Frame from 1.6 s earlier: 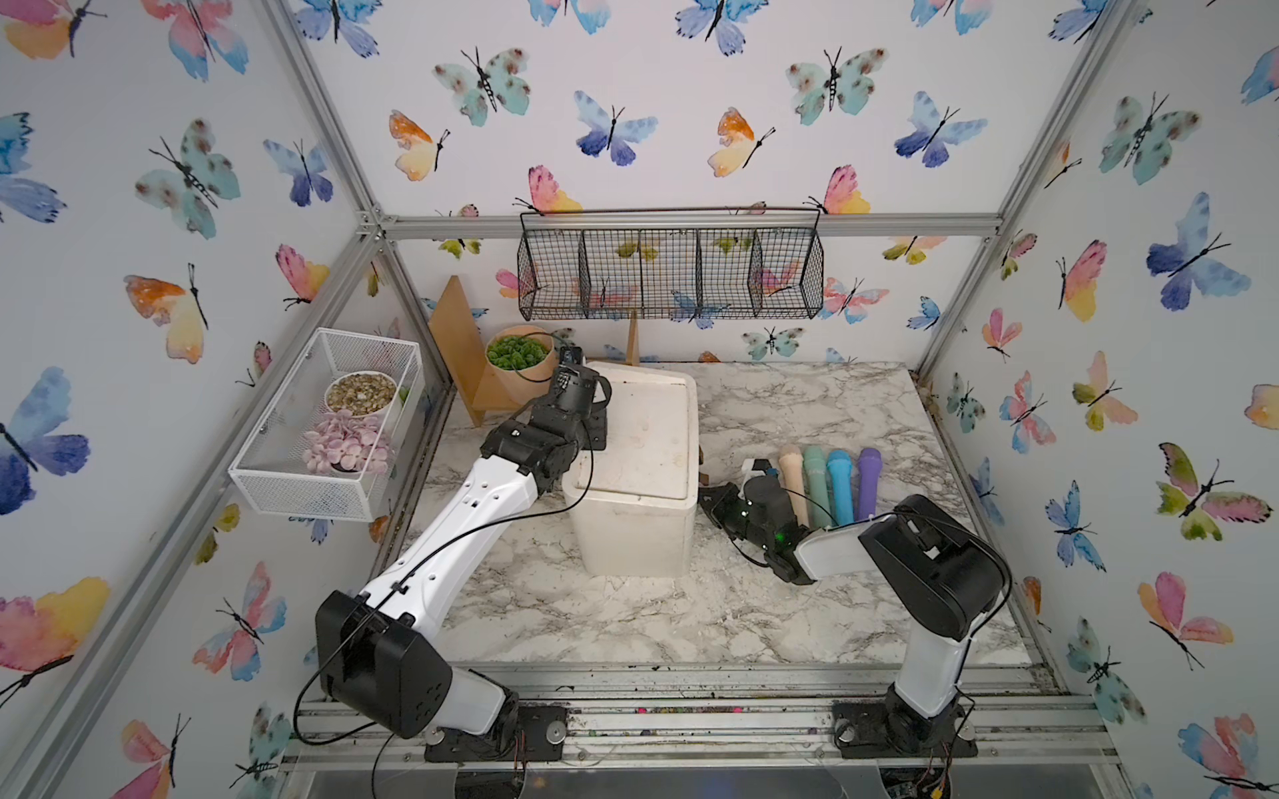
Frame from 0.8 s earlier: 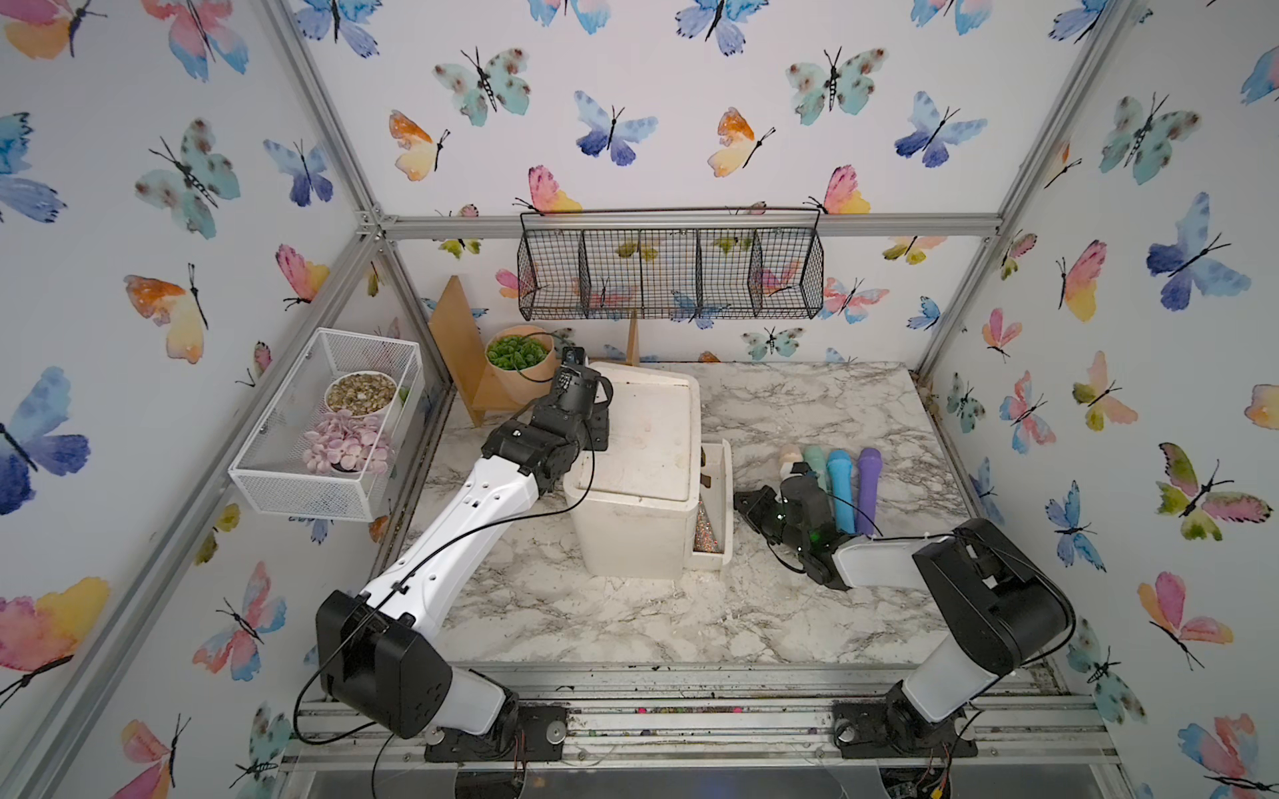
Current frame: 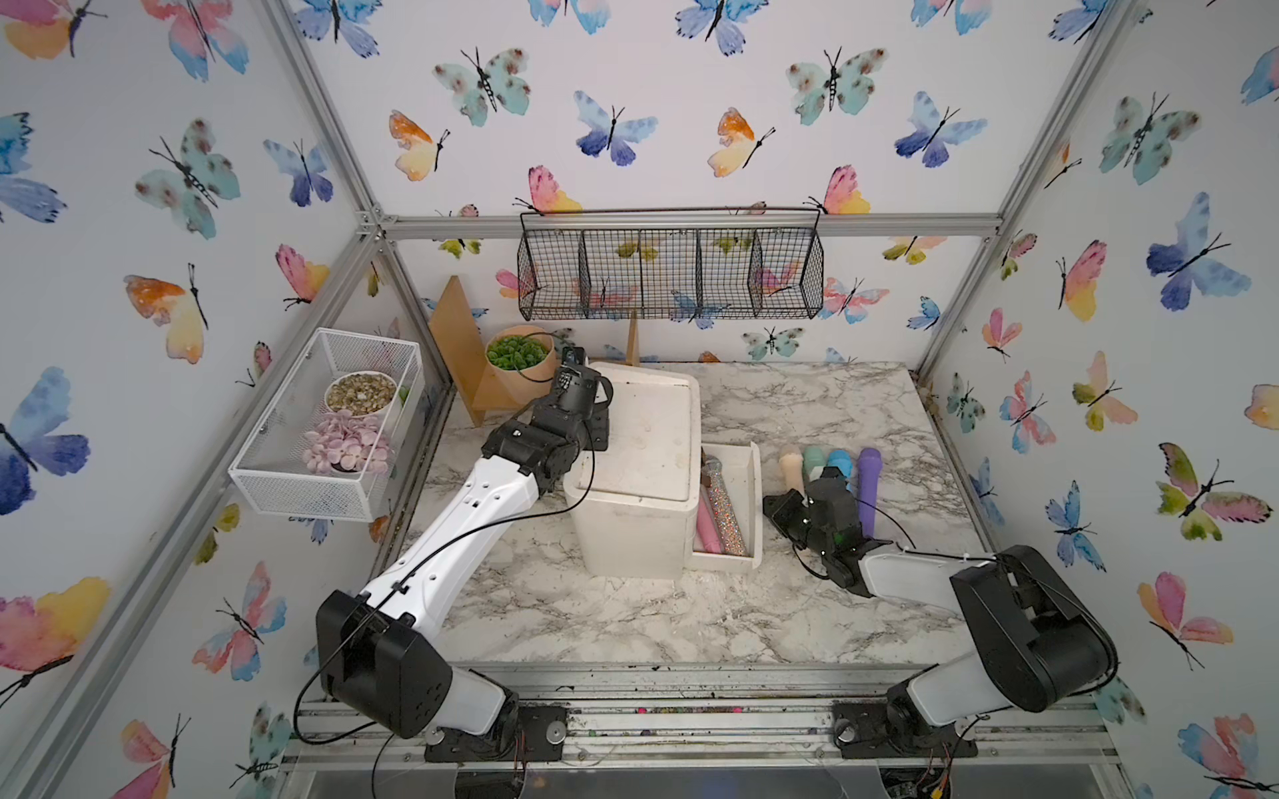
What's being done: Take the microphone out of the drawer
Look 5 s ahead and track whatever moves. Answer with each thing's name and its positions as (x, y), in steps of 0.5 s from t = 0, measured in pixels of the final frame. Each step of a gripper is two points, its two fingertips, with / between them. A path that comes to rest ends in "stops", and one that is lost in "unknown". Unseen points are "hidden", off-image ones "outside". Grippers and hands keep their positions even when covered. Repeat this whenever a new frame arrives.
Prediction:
glittery microphone: (721, 505) (721, 505) (721, 505) (721, 505) (721, 505) (721, 505) (721, 505) (721, 505) (723, 499) (724, 490) (736, 479)
right gripper: (761, 507)/(763, 497) (751, 490)/(753, 480) (741, 472)/(742, 463) (729, 462)/(729, 453) (708, 483)/(709, 468) (711, 497)/(712, 478) (710, 504)/(717, 487) (711, 505)/(722, 494) (712, 498)/(725, 489) (713, 489)/(728, 482) (724, 478)/(740, 472)

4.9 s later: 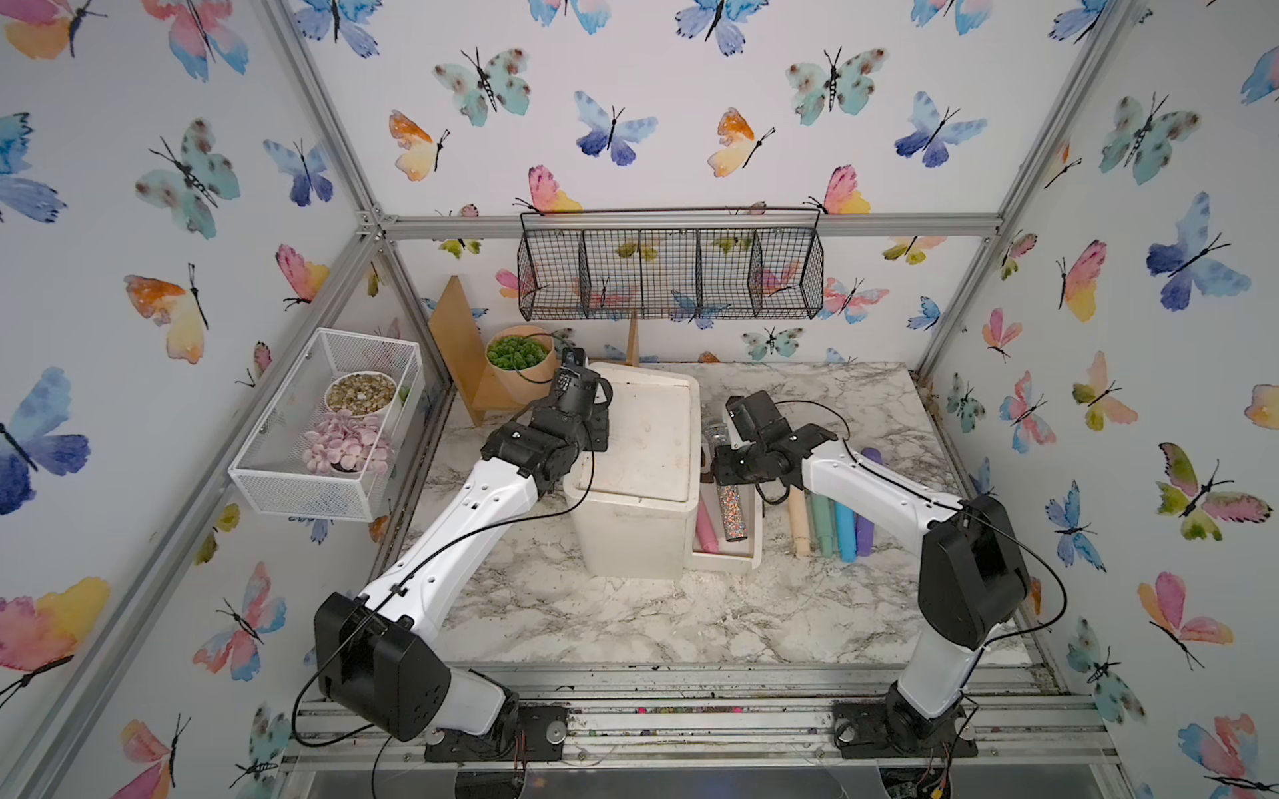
glittery microphone: (725, 483) (777, 463) (829, 442) (889, 468) (900, 491) (889, 503) stops
right gripper: (713, 481)/(729, 475) (765, 462)/(783, 457) (817, 443)/(837, 439) (877, 465)/(897, 464) (889, 484)/(909, 484) (879, 495)/(899, 493) (879, 478)/(895, 468) (866, 467)/(878, 451) (801, 484)/(810, 471) (736, 502)/(743, 491) (707, 516)/(715, 502)

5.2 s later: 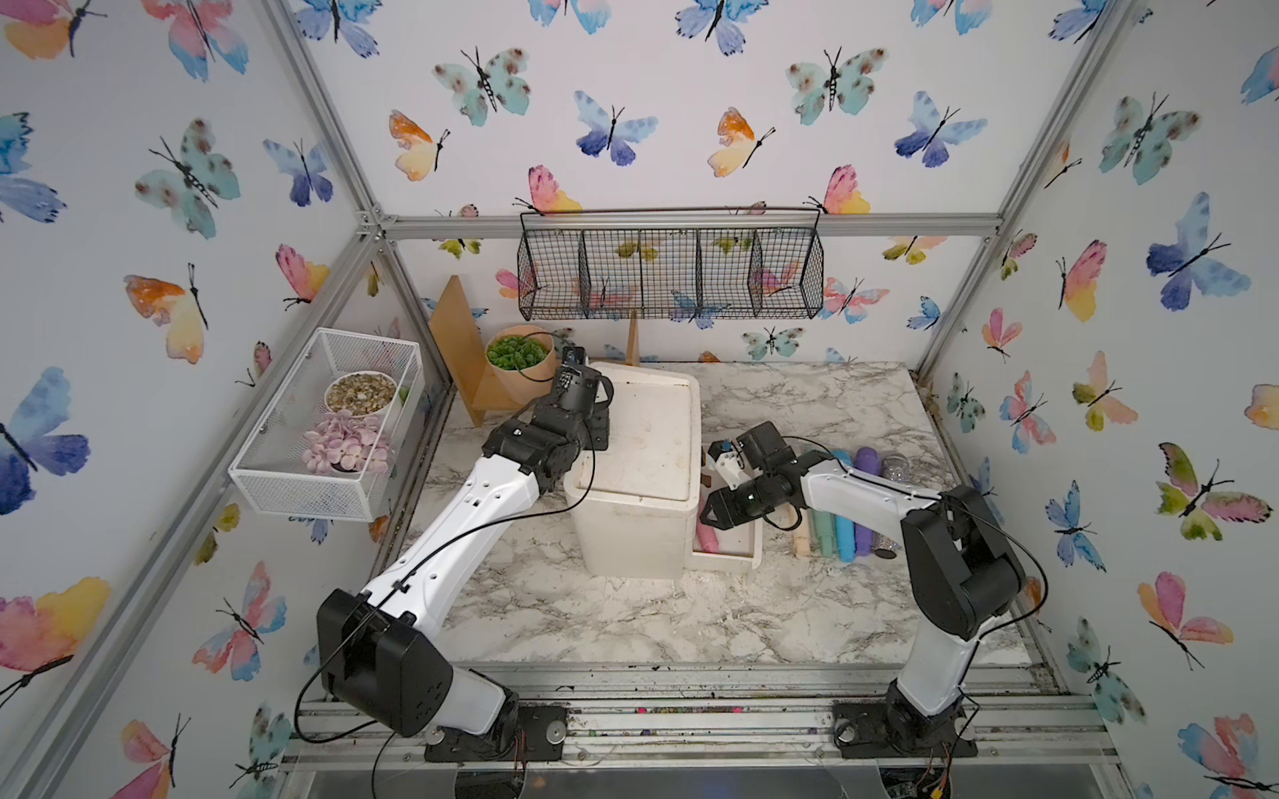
pink microphone: (701, 507) (705, 507) (707, 506) (709, 504) (712, 501) (717, 491) (723, 481) (745, 459) (839, 447) (889, 475) (919, 499)
right gripper: (699, 521)/(707, 505) (699, 521)/(707, 505) (701, 521)/(711, 508) (702, 520)/(716, 509) (703, 517)/(719, 509) (709, 506)/(725, 499) (715, 495)/(731, 489) (737, 479)/(755, 475) (825, 463)/(847, 461) (874, 485)/(896, 484) (903, 505)/(925, 505)

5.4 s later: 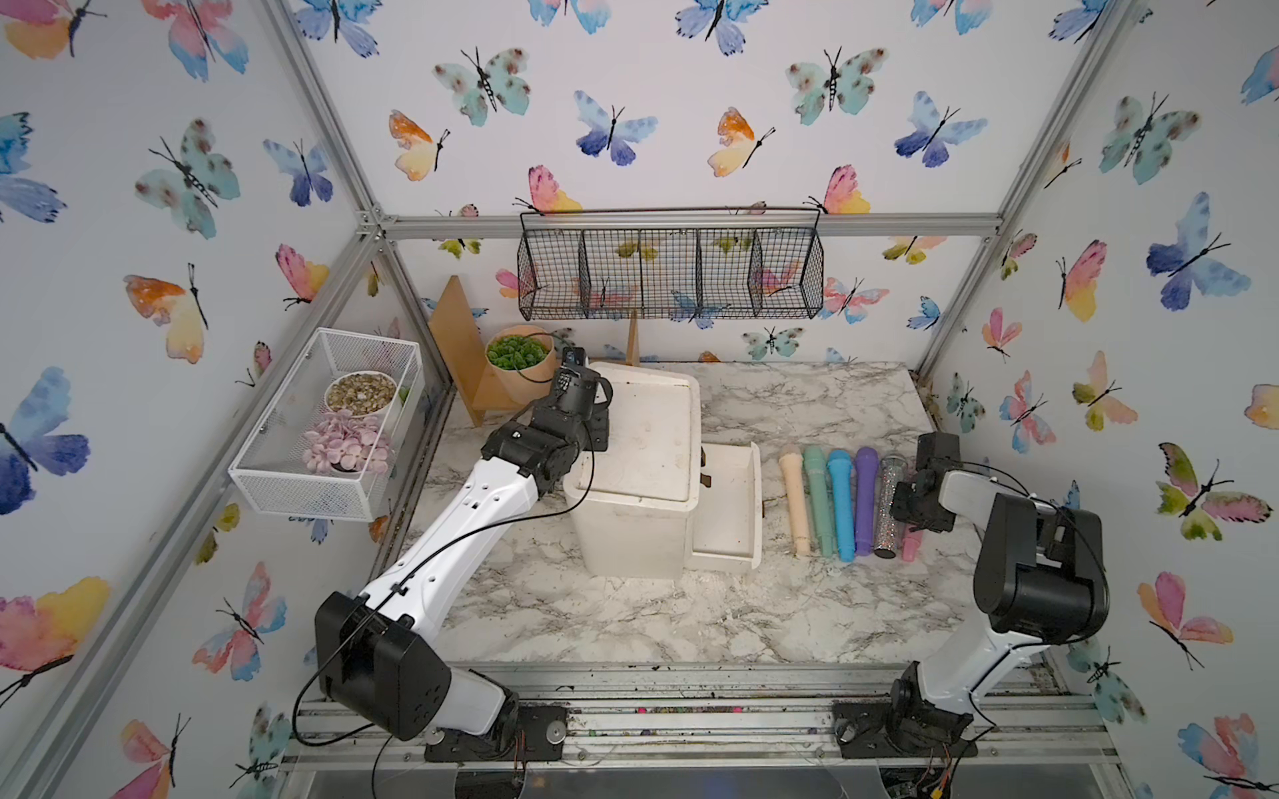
left gripper: (598, 447)/(594, 431) (598, 447)/(594, 431) (598, 447)/(594, 431) (598, 447)/(594, 431) (598, 447)/(594, 431) (598, 447)/(594, 431) (598, 447)/(594, 431) (598, 447)/(594, 431) (585, 448)/(587, 432) (523, 450)/(556, 437) (474, 456)/(532, 446)
right gripper: (901, 513)/(923, 513) (895, 513)/(923, 513) (890, 497)/(908, 486) (874, 487)/(883, 469) (820, 504)/(825, 496) (778, 515)/(780, 507) (750, 511)/(752, 503) (722, 508)/(724, 499) (713, 502)/(719, 493) (780, 486)/(806, 480) (833, 475)/(877, 471)

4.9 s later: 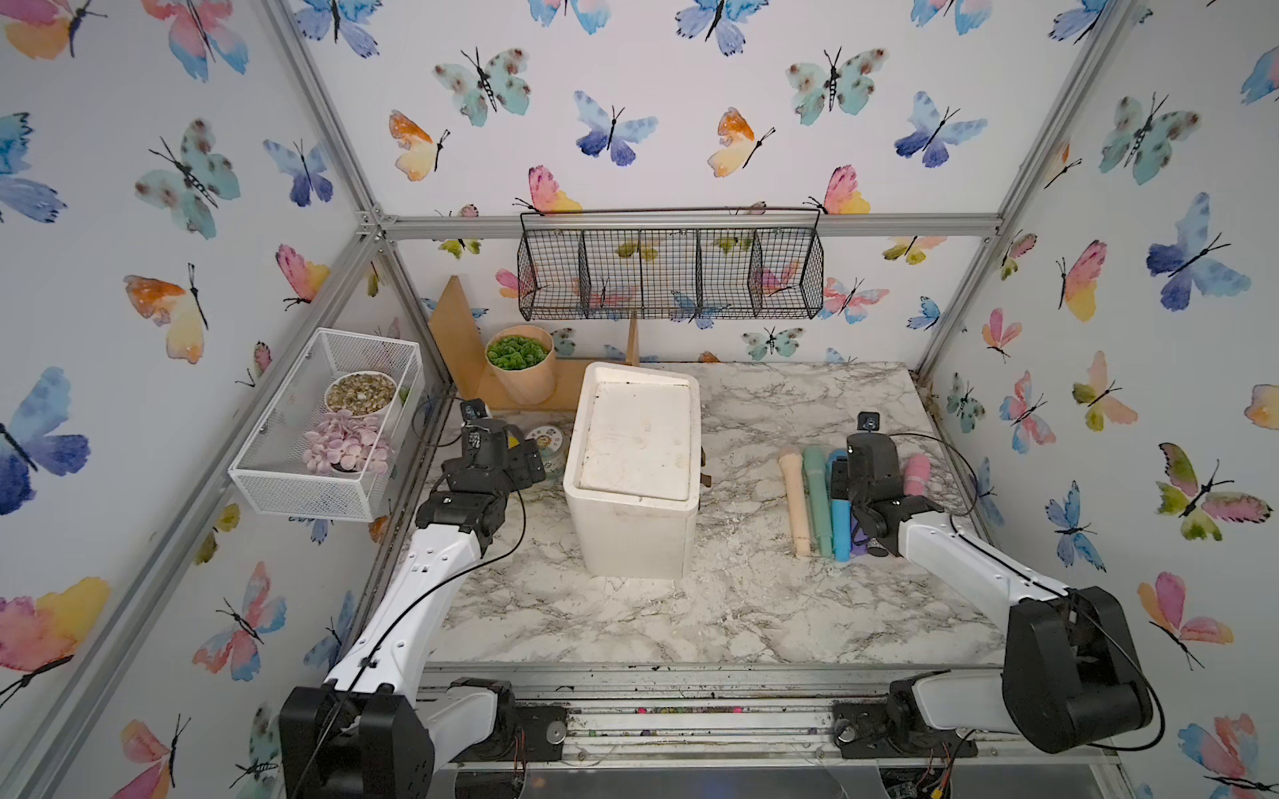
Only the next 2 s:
left gripper: (474, 451)/(532, 441) (475, 477)/(532, 466) (475, 502)/(533, 490) (478, 505)/(526, 494) (482, 501)/(518, 493)
right gripper: (833, 473)/(875, 469) (832, 481)/(883, 478) (832, 488)/(890, 488) stops

